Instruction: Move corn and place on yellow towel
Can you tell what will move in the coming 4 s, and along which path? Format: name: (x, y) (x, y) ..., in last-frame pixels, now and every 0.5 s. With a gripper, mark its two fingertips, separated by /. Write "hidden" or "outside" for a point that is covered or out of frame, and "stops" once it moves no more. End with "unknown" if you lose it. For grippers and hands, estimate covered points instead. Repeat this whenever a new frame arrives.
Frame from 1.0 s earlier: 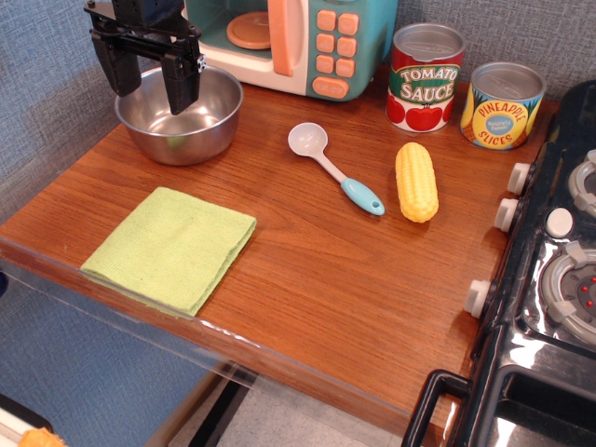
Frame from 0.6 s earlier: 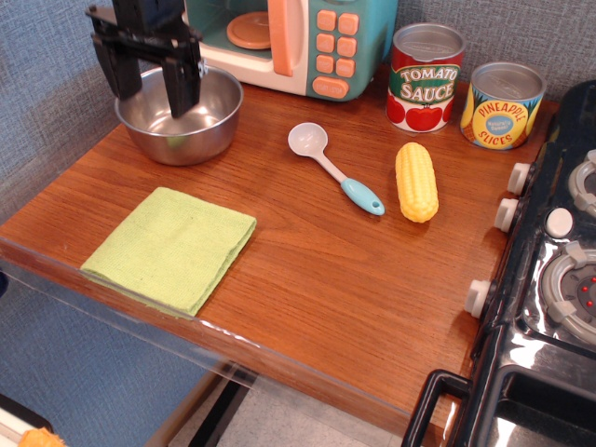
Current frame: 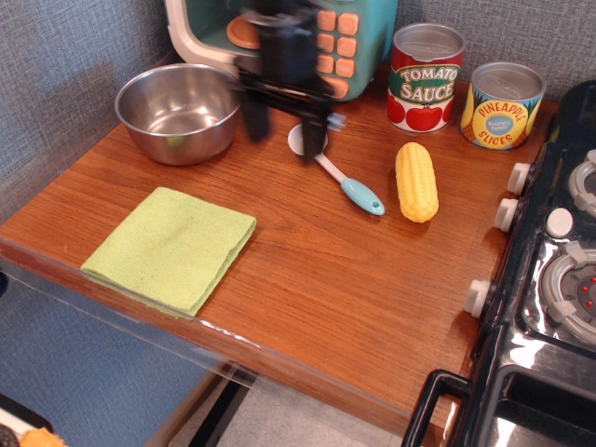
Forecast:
yellow toy corn cob: (416, 183) (416, 183) (411, 183) (410, 180) (408, 161) (246, 160) (161, 218) (164, 230) (172, 243)
black robot gripper: (256, 140)/(310, 160) (366, 124)/(425, 146) (378, 157)/(437, 183) (383, 186)/(431, 203) (383, 165)/(432, 183) (228, 163)/(274, 184) (143, 214)/(185, 245) (143, 208)/(186, 240) (148, 193)/(193, 225)

